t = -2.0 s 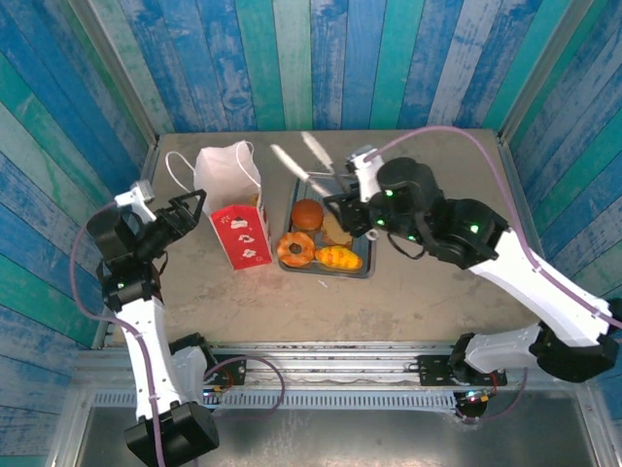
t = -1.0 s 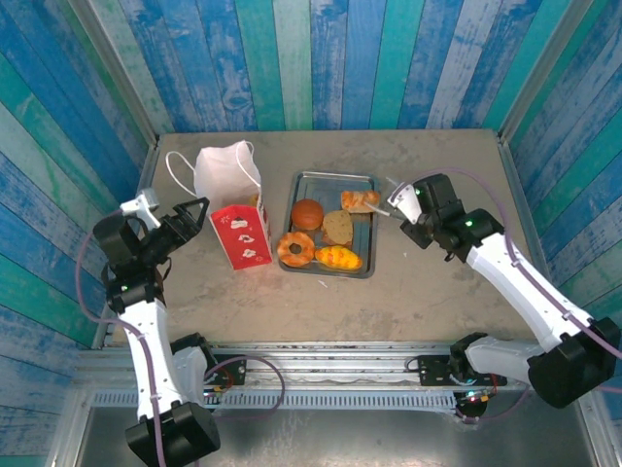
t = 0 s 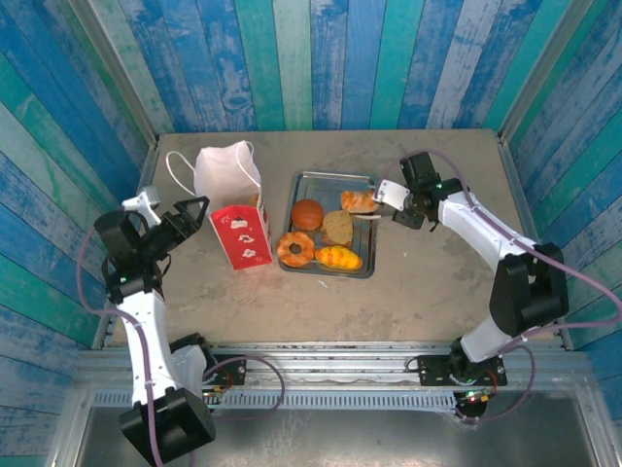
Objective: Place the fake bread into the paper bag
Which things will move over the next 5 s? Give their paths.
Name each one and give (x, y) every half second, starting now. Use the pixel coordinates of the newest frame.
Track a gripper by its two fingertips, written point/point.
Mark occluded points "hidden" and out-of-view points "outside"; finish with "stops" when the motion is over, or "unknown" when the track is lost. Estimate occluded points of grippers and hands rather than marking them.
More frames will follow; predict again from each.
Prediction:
twisted orange pastry: (361, 201) (361, 197) (362, 186) (342, 170) (309, 165) (255, 160) (219, 168) (216, 167) hidden hidden hidden
white-tipped metal tongs: (383, 204) (385, 201) (388, 194) (371, 195) (346, 200) (298, 201) (259, 205) (251, 201) stops
robot's left gripper: (190, 213)/(207, 200) (190, 213)/(206, 200) (186, 209)/(203, 195) (176, 200)/(193, 183) (176, 193)/(191, 179) (183, 185)/(191, 179) (184, 187)/(191, 182) (184, 191)/(192, 185) (184, 191)/(191, 185) (184, 191)/(192, 184) (183, 190)/(194, 181)
robot's right gripper: (401, 218)/(408, 199) (400, 213)/(405, 199) (402, 205)/(408, 194) (381, 211)/(391, 202) (357, 216)/(368, 208) (311, 217)/(322, 209) (262, 222)/(272, 213) (255, 217)/(265, 209) (264, 212)/(277, 201) (263, 212)/(280, 197) (256, 213)/(273, 198)

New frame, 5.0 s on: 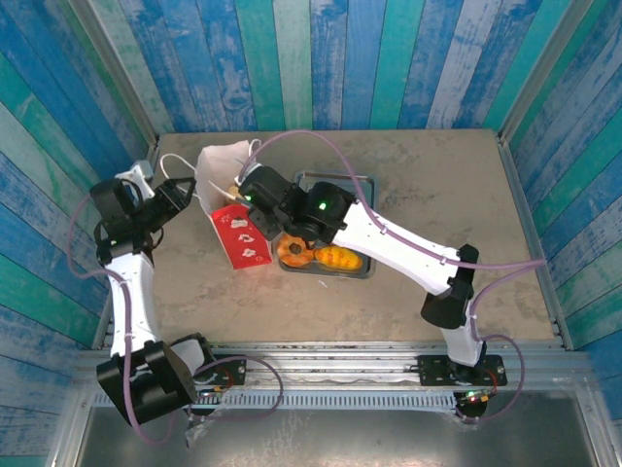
round brown bun: hidden hidden (307, 215) (307, 215) (307, 215) (307, 215) (308, 213) (312, 201) (316, 189) (316, 174) (300, 147)
white-tipped metal tongs: (252, 201) (291, 196) (332, 197) (357, 216) (338, 215) (329, 215) (324, 214) (330, 207) (336, 201) (339, 193) (332, 181)
robot's left gripper: (183, 190)/(194, 181) (168, 185)/(190, 173) (171, 196)/(195, 185) (180, 214)/(202, 203) (183, 219)/(205, 206) (183, 219)/(204, 206) (183, 219)/(205, 206) (183, 219)/(204, 206) (180, 219)/(201, 204) (178, 214)/(198, 196) (184, 204)/(198, 191)
robot's right gripper: (256, 213)/(273, 198) (283, 201)/(302, 186) (344, 215)/(365, 204) (359, 233)/(379, 225) (335, 228)/(353, 219) (325, 228)/(346, 217) (321, 230)/(341, 219) (323, 233)/(340, 223) (329, 224)/(342, 216) (344, 206)/(359, 198) (336, 198)/(353, 188)

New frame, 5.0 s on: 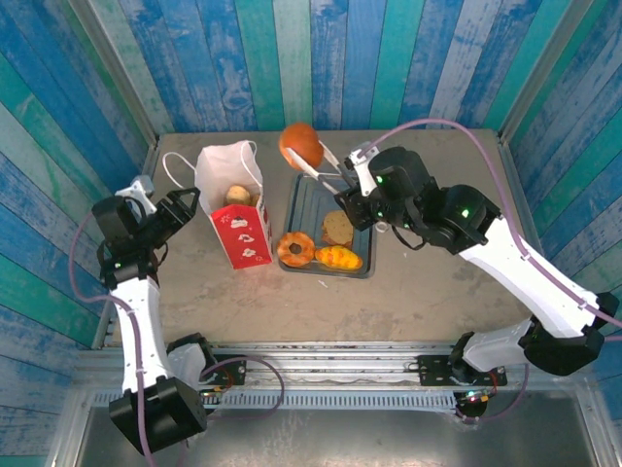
round brown bun: (300, 147) (229, 154) (214, 170) (229, 180) hidden hidden hidden hidden hidden hidden hidden
white-tipped metal tongs: (332, 181) (271, 186) (251, 197) (254, 203) (252, 200) (281, 214) (319, 233) (356, 251) (342, 245) (328, 239) (324, 238)
robot's left gripper: (184, 204)/(198, 191) (193, 203)/(201, 195) (197, 204)/(203, 198) (197, 205)/(203, 199) (196, 205)/(203, 199) (192, 202)/(203, 192) (175, 200)/(193, 190) (175, 205)/(198, 193) (183, 212)/(204, 201) stops
robot's right gripper: (337, 197)/(353, 188) (278, 205)/(293, 192) (257, 213)/(271, 200) (263, 219)/(280, 205) (260, 216)/(281, 200) (270, 210)/(290, 193) (341, 230)/(362, 214) (364, 266)/(381, 248) (344, 253)/(357, 237) (333, 246)/(345, 231) (328, 246)/(339, 232)

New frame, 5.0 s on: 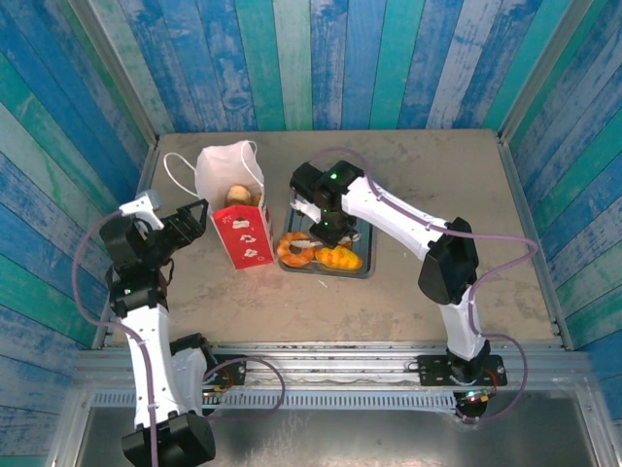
ring-shaped bread: (295, 249) (295, 249) (299, 233) (302, 196) (297, 166) (264, 166) (231, 167) (208, 170) (225, 181) (236, 191) (245, 200)
white-tipped metal tongs: (324, 238) (324, 239) (329, 229) (338, 205) (338, 186) (306, 187) (274, 187) (251, 189) (259, 195) stops
robot's left gripper: (183, 213)/(206, 202) (183, 214)/(206, 203) (180, 212)/(202, 199) (177, 203)/(198, 189) (189, 203)/(203, 194) (198, 207)/(206, 201) stops
robot's right gripper: (328, 246)/(338, 232) (329, 247)/(336, 238) (334, 236)/(341, 229) (349, 212)/(357, 205) (346, 197)/(355, 191) (294, 197)/(302, 189) (255, 204)/(263, 196) (258, 204)/(266, 197) (269, 207)/(280, 198) (268, 204)/(283, 192) (265, 204)/(279, 191)

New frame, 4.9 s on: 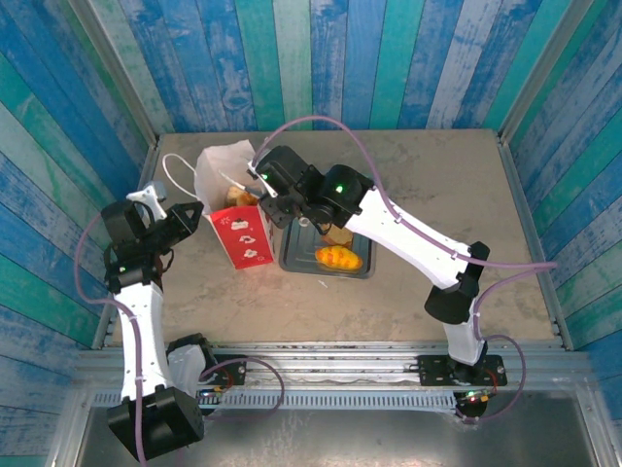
brown bread slice: (337, 229) (337, 229) (337, 229) (337, 229) (337, 229) (337, 229) (335, 228) (334, 227) (338, 216) (339, 197) (318, 164)
white-tipped metal tongs: (259, 193) (263, 183) (290, 176) (355, 186) (383, 228) (371, 236) (369, 235) (368, 234) (373, 230) (376, 217) (361, 194)
robot's left gripper: (199, 207)/(202, 204) (195, 208)/(206, 201) (190, 208)/(207, 197) (184, 206)/(206, 194) (185, 211)/(208, 198) (185, 211)/(208, 199) (185, 211)/(208, 199) (184, 211)/(208, 200) (180, 212)/(204, 199) (172, 206)/(192, 189) (177, 201)/(194, 185)
robot's right gripper: (266, 204)/(281, 191) (269, 197)/(284, 184) (287, 199)/(303, 186) (366, 201)/(383, 194) (383, 238)/(398, 236) (372, 245)/(385, 244) (368, 244)/(380, 243) (367, 242)/(377, 242) (370, 239)/(377, 238) (375, 227)/(383, 226) (366, 202)/(373, 200)

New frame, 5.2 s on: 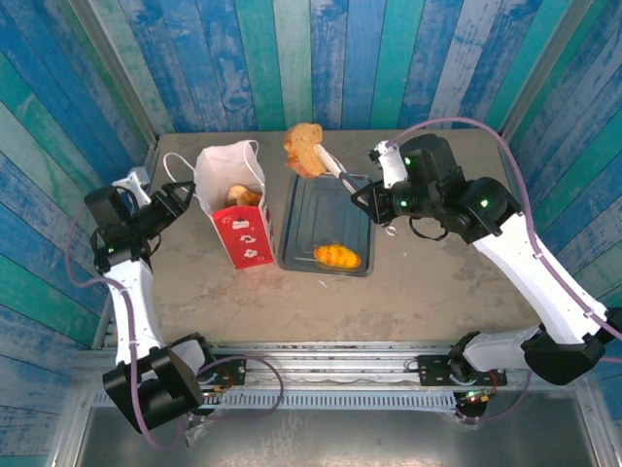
brown bread slice: (305, 151) (247, 148) (211, 161) (227, 172) (231, 192) stops
white-tipped metal tongs: (351, 185) (301, 182) (261, 189) (266, 193) (267, 190) (286, 182) (332, 202) (361, 234) (365, 253) (362, 255) (361, 256)
robot's left gripper: (180, 197)/(193, 184) (188, 196)/(196, 189) (190, 198)/(197, 191) (191, 199)/(198, 193) (191, 200)/(199, 191) (185, 196)/(198, 184) (181, 200)/(201, 188) (184, 204)/(202, 194) stops
robot's right gripper: (354, 198)/(361, 195) (305, 196)/(312, 192) (261, 203)/(269, 198) (271, 206)/(280, 200) (270, 205)/(282, 195) (288, 196)/(301, 185) (341, 218)/(354, 206) (371, 253)/(382, 237) (379, 267)/(385, 248) (380, 266)/(386, 248) (375, 268)/(382, 250)

